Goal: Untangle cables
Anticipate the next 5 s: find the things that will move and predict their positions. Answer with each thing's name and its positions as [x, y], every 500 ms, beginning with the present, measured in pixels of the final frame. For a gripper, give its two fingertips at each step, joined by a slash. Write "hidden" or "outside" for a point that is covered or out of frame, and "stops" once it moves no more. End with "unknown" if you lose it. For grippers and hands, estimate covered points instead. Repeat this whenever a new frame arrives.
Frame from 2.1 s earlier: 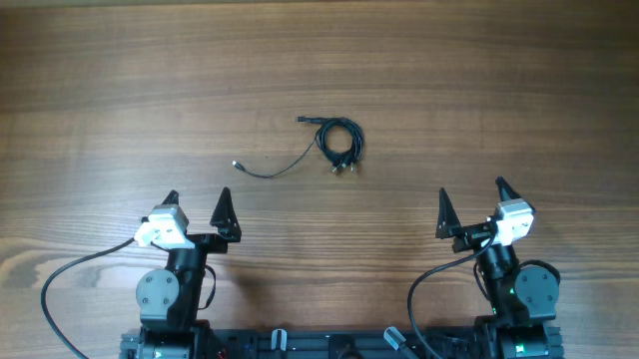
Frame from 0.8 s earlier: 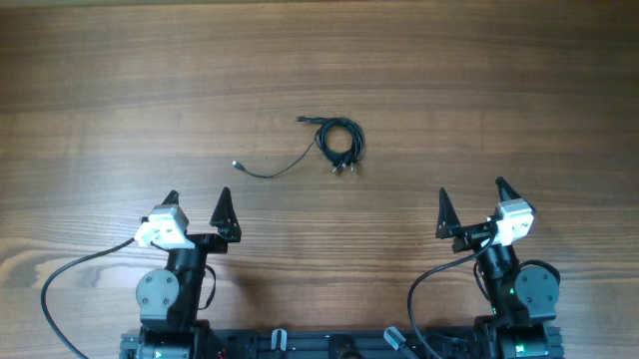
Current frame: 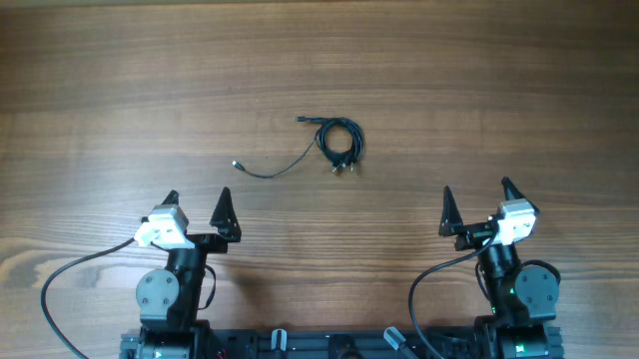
thin black cable: [338, 142] [338, 142] [338, 142] [338, 142] [338, 142] [338, 142] [338, 142] [345, 152] [354, 170] [360, 176] [366, 177]
long thin black cable: [318, 149] [318, 149] [318, 149] [318, 149] [318, 149] [318, 149] [318, 149] [325, 154] [335, 162] [340, 165] [348, 166]
thicker black USB cable: [336, 139] [336, 139] [336, 139] [336, 139] [336, 139] [336, 139] [336, 139] [343, 152] [353, 173] [360, 184] [367, 191]
robot's left gripper: [176, 192]/[225, 189] [176, 202]/[223, 195] [185, 194]/[232, 176] [292, 132]/[326, 138] [291, 158]/[291, 158] [327, 152]/[342, 154] [317, 139]/[336, 139] [341, 147]/[341, 147] [349, 170]/[349, 170] [344, 181]/[344, 181] [342, 179]/[342, 179]
robot's right gripper: [447, 187]/[502, 179] [443, 185]/[494, 180] [432, 172]/[481, 173] [423, 160]/[468, 164] [423, 153]/[467, 160] [420, 153]/[463, 162] [420, 153]/[463, 161] [420, 151]/[463, 160] [396, 175]/[418, 181] [373, 196]/[374, 196] [393, 231]/[408, 235]

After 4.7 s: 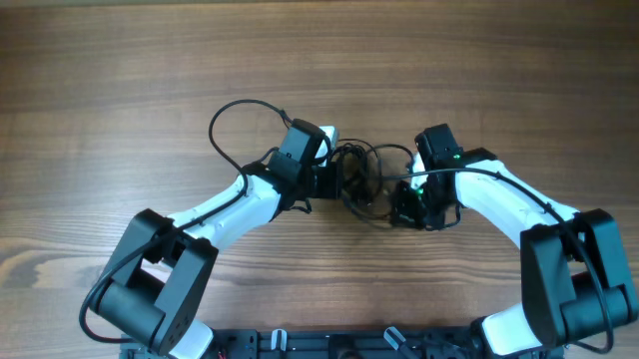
thin black cable: [360, 177] [369, 177] [371, 182] [355, 179] [347, 177] [347, 177] [344, 171] [334, 157] [343, 210] [345, 221] [349, 229]
long thin black cable: [340, 166] [352, 166] [357, 169] [350, 164] [346, 162] [346, 162] [343, 156] [334, 142] [338, 180] [339, 188] [338, 189]
thicker black USB cable: [362, 186] [370, 193] [368, 202] [353, 199] [345, 197] [345, 197] [340, 191] [326, 174] [320, 217] [318, 226] [314, 232]
robot's left gripper: [342, 180]/[342, 180] [349, 174]/[349, 174] [368, 181]/[368, 181] [322, 172]/[344, 176] [276, 125]/[312, 117] [303, 155]/[332, 151] [327, 170]/[330, 170] [336, 135]/[336, 135] [357, 190]/[369, 194] [293, 184]/[311, 187] [320, 220]/[336, 237]
robot's right gripper: [391, 221]/[392, 222] [391, 197]/[412, 201] [373, 153]/[400, 154] [387, 176]/[411, 179] [402, 179]/[428, 183] [401, 180]/[426, 185] [400, 182]/[425, 187] [356, 149]/[376, 150] [384, 167]/[410, 177] [369, 186]/[398, 195] [369, 190]/[398, 201]

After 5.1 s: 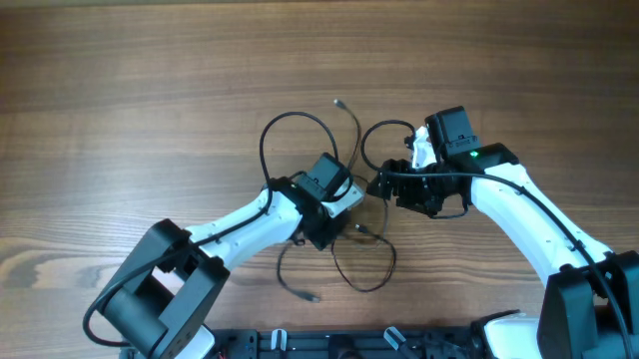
thin black cable: [350, 231] [352, 195] [356, 165] [370, 158] [367, 162] [368, 166] [354, 174] [340, 181] [340, 184] [360, 181] [380, 177]
long thin black cable: [337, 189] [337, 157] [341, 129] [358, 124] [357, 127] [356, 128] [348, 132] [339, 135] [340, 136] [353, 135] [367, 133]
thicker black USB cable: [313, 233] [321, 208] [333, 185] [353, 176] [354, 179] [353, 180] [339, 184] [326, 187] [323, 190] [338, 191] [353, 193]
robot's left gripper: [325, 225]/[331, 231] [348, 177]/[348, 177] [349, 166]/[349, 166] [361, 155]/[361, 155] [362, 164]/[362, 164] [352, 174]/[353, 174] [283, 126]/[284, 126] [258, 144]/[287, 145] [274, 169]/[303, 170] [317, 156]/[317, 156] [354, 148]/[354, 148]
robot's right gripper: [369, 190]/[397, 201] [352, 143]/[375, 147] [365, 143]/[374, 142] [366, 151]/[367, 151] [366, 145]/[368, 145] [375, 154]/[375, 155] [402, 158]/[407, 160] [401, 157]/[411, 162] [401, 161]/[411, 166] [388, 139]/[402, 145] [379, 152]/[394, 158]

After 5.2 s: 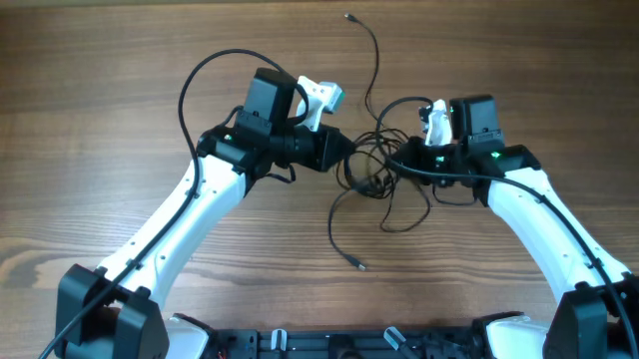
thin black cable: [388, 176] [385, 167] [382, 159] [381, 157] [380, 156] [381, 156] [381, 157] [377, 162] [373, 166] [368, 169] [365, 174]
long thin black cable: [372, 133] [372, 124] [372, 115] [372, 114] [372, 114] [372, 115] [372, 116] [370, 120] [367, 124] [366, 126] [361, 128]
thicker black USB cable: [358, 193] [354, 186] [349, 178] [348, 175] [348, 174] [348, 174] [348, 174] [345, 178] [343, 181] [340, 183] [328, 180]
robot's left gripper: [353, 148]/[353, 148] [301, 141]/[319, 140] [345, 173]/[364, 183] [335, 155]/[361, 170] [324, 148]/[349, 160] [346, 153]/[363, 162] [342, 162]/[342, 163] [275, 130]/[293, 133] [312, 134]/[342, 144] [323, 137]/[349, 146] [326, 139]/[327, 139]
robot's right gripper: [388, 163]/[390, 163] [401, 152]/[401, 153] [372, 134]/[372, 134] [367, 137]/[367, 137] [367, 138]/[367, 138] [367, 138]/[367, 138] [369, 145]/[369, 146] [404, 160]/[404, 161] [357, 148]/[357, 148] [357, 154]/[357, 154] [356, 148]/[356, 148]

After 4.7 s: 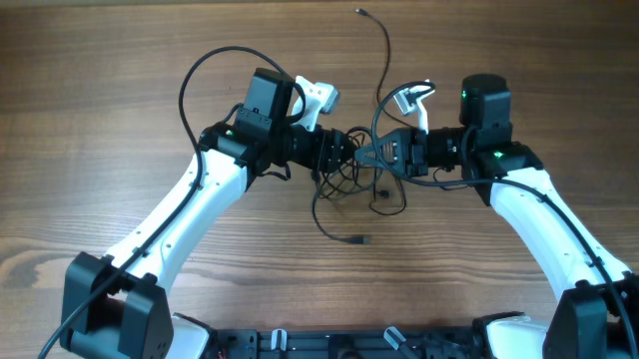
thin black cable: [366, 170] [364, 177] [355, 172] [354, 174] [341, 155] [312, 158] [302, 163] [312, 163] [323, 156] [328, 138] [375, 143]
long thin black cable: [365, 127] [358, 129] [354, 129] [354, 132] [348, 124] [335, 127] [331, 130] [336, 131] [336, 119] [321, 101] [295, 111]
thicker black USB cable: [339, 183] [321, 178] [328, 185] [329, 184] [320, 167] [305, 173] [300, 179] [305, 179] [310, 164] [302, 126] [259, 131]
robot's left gripper: [332, 141]/[355, 150] [301, 117]/[302, 118] [261, 109]/[283, 108] [319, 143]/[350, 149] [302, 101]/[302, 101] [250, 64]/[258, 66] [232, 153]/[258, 143] [248, 160]/[270, 153] [299, 88]/[299, 88] [326, 76]/[326, 76] [333, 71]/[333, 71]
robot's right gripper: [357, 155]/[357, 155] [380, 166]/[380, 166] [373, 146]/[373, 146] [356, 150]/[356, 148] [362, 145]/[363, 146] [378, 151]/[390, 153] [375, 165]/[392, 167] [375, 166]/[392, 168] [375, 164]/[393, 166] [365, 152]/[384, 154] [353, 162]/[358, 162]

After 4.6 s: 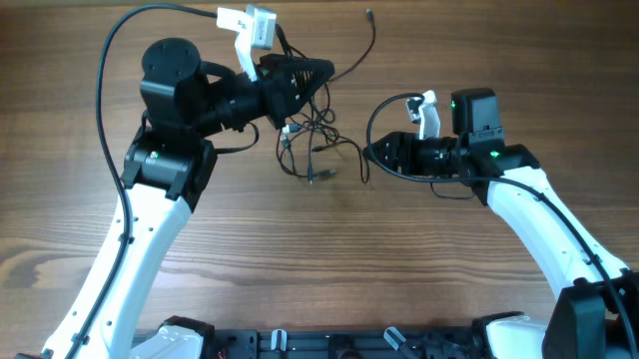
thin black cable: [329, 135] [387, 145] [444, 155] [500, 155] [574, 152] [591, 151] [576, 168] [564, 175] [570, 173] stops
long thin black cable: [318, 98] [289, 114] [259, 130] [262, 129] [286, 126] [291, 126] [299, 121] [321, 143] [320, 143] [329, 140] [345, 135]
thicker black USB cable: [301, 119] [248, 134] [196, 149] [205, 159] [239, 165] [246, 167] [266, 156] [305, 179] [297, 176] [325, 162] [376, 141]
robot's left gripper: [331, 67]/[331, 67] [330, 84]/[330, 84] [176, 130]/[176, 130] [160, 125]/[160, 125] [264, 134]/[264, 134] [264, 132]/[264, 132] [273, 125]/[273, 125] [265, 143]/[295, 140] [202, 148]/[236, 134] [191, 150]/[224, 134] [193, 151]/[226, 135]
robot's right gripper: [366, 152]/[385, 154] [368, 164]/[369, 164] [535, 172]/[535, 173] [577, 139]/[577, 139] outside outside [600, 105]/[622, 137] [454, 108]/[484, 118] [364, 168]/[395, 166] [295, 162]/[320, 166] [402, 4]/[402, 4]

